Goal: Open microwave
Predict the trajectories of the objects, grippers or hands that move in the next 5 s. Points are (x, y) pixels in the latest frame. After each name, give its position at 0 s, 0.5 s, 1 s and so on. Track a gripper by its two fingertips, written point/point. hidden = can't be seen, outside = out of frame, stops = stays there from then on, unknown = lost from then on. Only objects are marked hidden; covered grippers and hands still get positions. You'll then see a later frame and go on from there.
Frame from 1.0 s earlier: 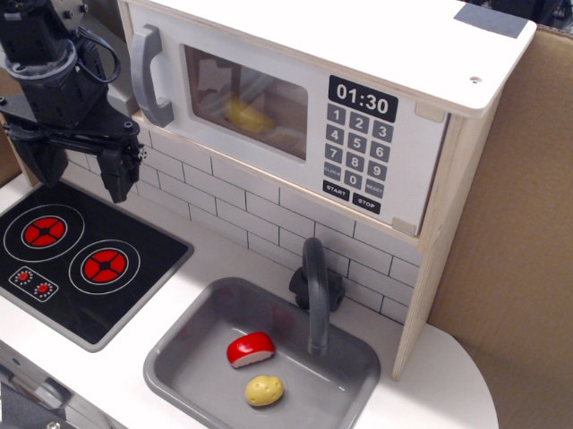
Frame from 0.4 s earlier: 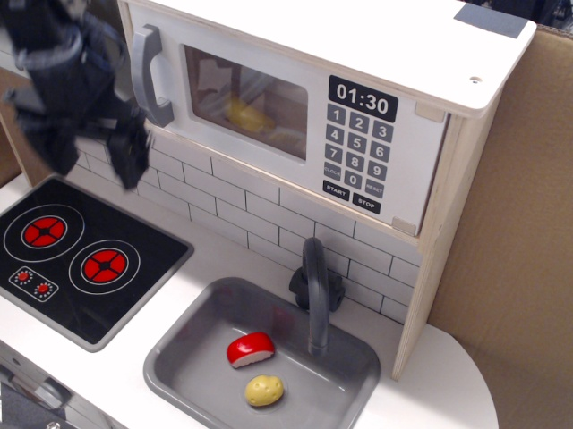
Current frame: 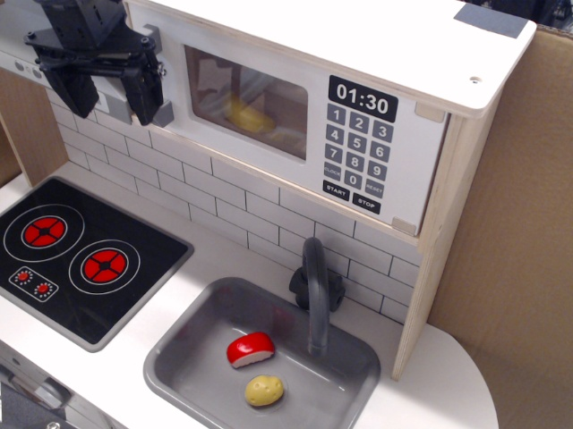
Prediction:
white microwave door: (283, 117) (283, 117) (283, 117) (282, 119) (275, 127) (259, 140) (259, 140) (258, 141) (256, 144) (246, 179) (248, 230)
black robot gripper: (83, 117)/(146, 124) (91, 101)/(150, 108) (106, 98)/(150, 110) (115, 104)/(134, 110) (97, 126)/(114, 132) (59, 173)/(79, 181) outside outside (50, 120)/(104, 116) (42, 173)/(98, 168) (38, 268)/(95, 255)

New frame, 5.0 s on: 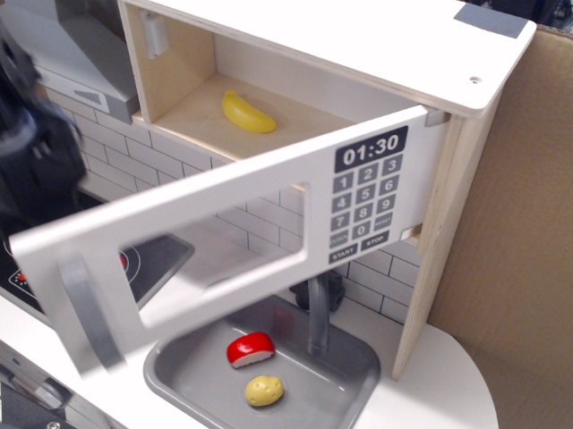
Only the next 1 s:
white microwave door: (248, 230) (260, 258) (267, 270)
black robot gripper: (38, 268)/(95, 255) (78, 285)/(141, 276) (115, 256)/(183, 268)

